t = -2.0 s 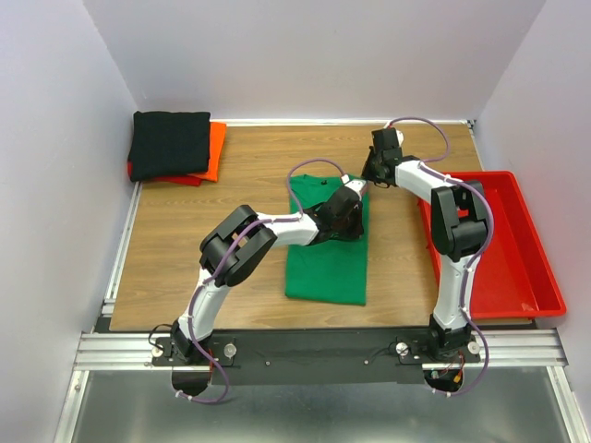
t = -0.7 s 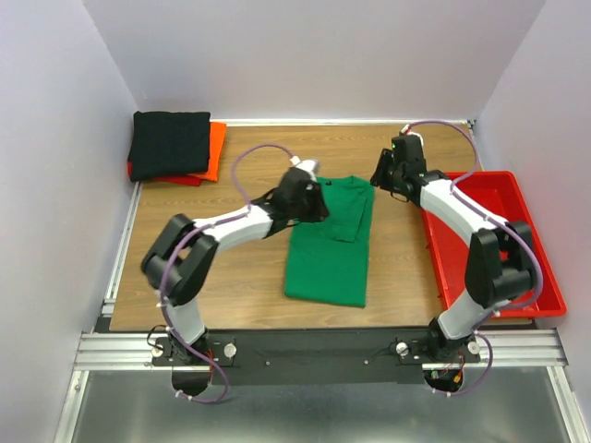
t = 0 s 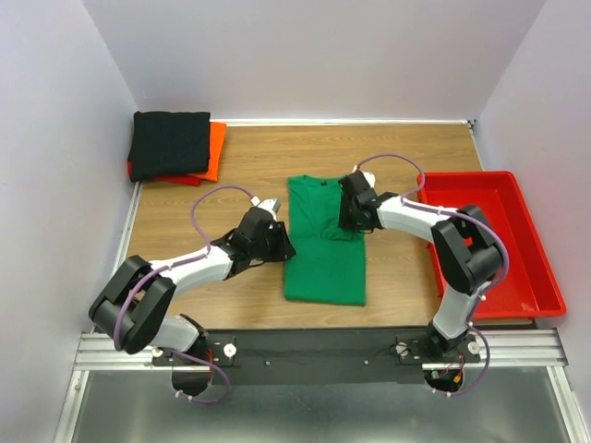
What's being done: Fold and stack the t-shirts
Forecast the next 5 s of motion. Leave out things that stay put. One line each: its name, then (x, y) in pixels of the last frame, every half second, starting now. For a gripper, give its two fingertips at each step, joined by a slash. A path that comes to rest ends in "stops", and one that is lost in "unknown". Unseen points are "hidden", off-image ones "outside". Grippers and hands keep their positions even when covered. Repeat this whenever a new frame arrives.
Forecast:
green t-shirt: (326, 240) (320, 226) (320, 226) (320, 226) (320, 226) (320, 226) (319, 233) (319, 239) (319, 231) (319, 222) (321, 206)
robot's left gripper: (286, 251)/(294, 251) (277, 243)/(287, 242) (291, 281)/(302, 281) (296, 289)/(304, 288) (300, 290)/(306, 289) (303, 286)/(307, 286) (299, 290)/(299, 290) (288, 297)/(288, 297) (284, 268)/(284, 268) (289, 240)/(289, 240) (291, 190)/(291, 190)
robot's right gripper: (343, 224)/(355, 225) (335, 205)/(351, 207) (356, 235)/(374, 239) (363, 264)/(376, 267) (365, 273)/(376, 276) (366, 273)/(371, 275) (353, 287)/(353, 287) (355, 297)/(355, 297) (351, 268)/(351, 268) (353, 233)/(353, 233) (344, 178)/(344, 178)

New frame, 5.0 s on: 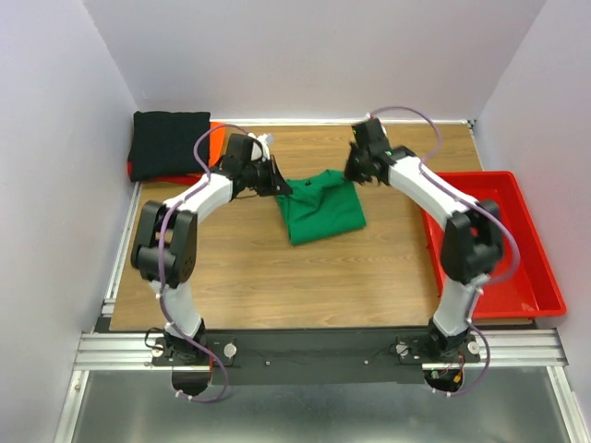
green t-shirt: (321, 206) (316, 193) (316, 193) (316, 193) (316, 203) (313, 231) (314, 231) (319, 229) stops
robot's left gripper: (291, 190)/(291, 190) (261, 166)/(279, 159) (290, 169)/(290, 169) (274, 179)/(274, 179) (274, 181)/(274, 181) (269, 183)/(269, 183) (300, 220)/(300, 220) (300, 231)/(300, 231) (264, 202)/(283, 200) (277, 210)/(294, 210) (298, 209)/(298, 209)
robot's right gripper: (344, 178)/(344, 178) (330, 161)/(349, 165) (331, 164)/(338, 166) (327, 171)/(337, 173) (335, 191)/(345, 194) (338, 222)/(349, 224) (341, 206)/(343, 207) (358, 215)/(360, 215) (351, 200)/(369, 205) (352, 210)/(370, 214) (350, 212)/(368, 216)

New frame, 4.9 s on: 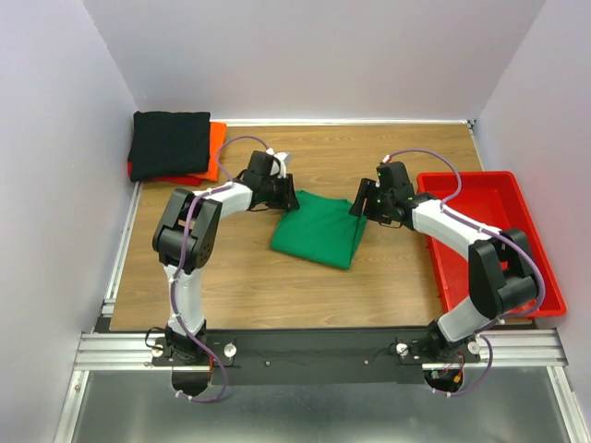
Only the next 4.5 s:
green t-shirt: (319, 229) (306, 214) (268, 177) (223, 153) (211, 127) (202, 113) (176, 132) (163, 142) stops
robot's left gripper: (291, 206)/(298, 207) (281, 187)/(281, 187) (241, 153)/(241, 153) (209, 126)/(209, 126) (201, 97)/(201, 97) (189, 80)/(189, 80) (136, 84)/(156, 86) (139, 83)/(170, 82) (213, 114)/(245, 113) (233, 163)/(264, 168)
robot's right gripper: (351, 212)/(369, 216) (350, 214)/(368, 218) (351, 210)/(367, 215) (351, 210)/(367, 215) (350, 206)/(367, 210) (350, 203)/(367, 207) (344, 204)/(361, 208) (340, 206)/(357, 209) (349, 192)/(368, 195) (369, 185)/(389, 190)

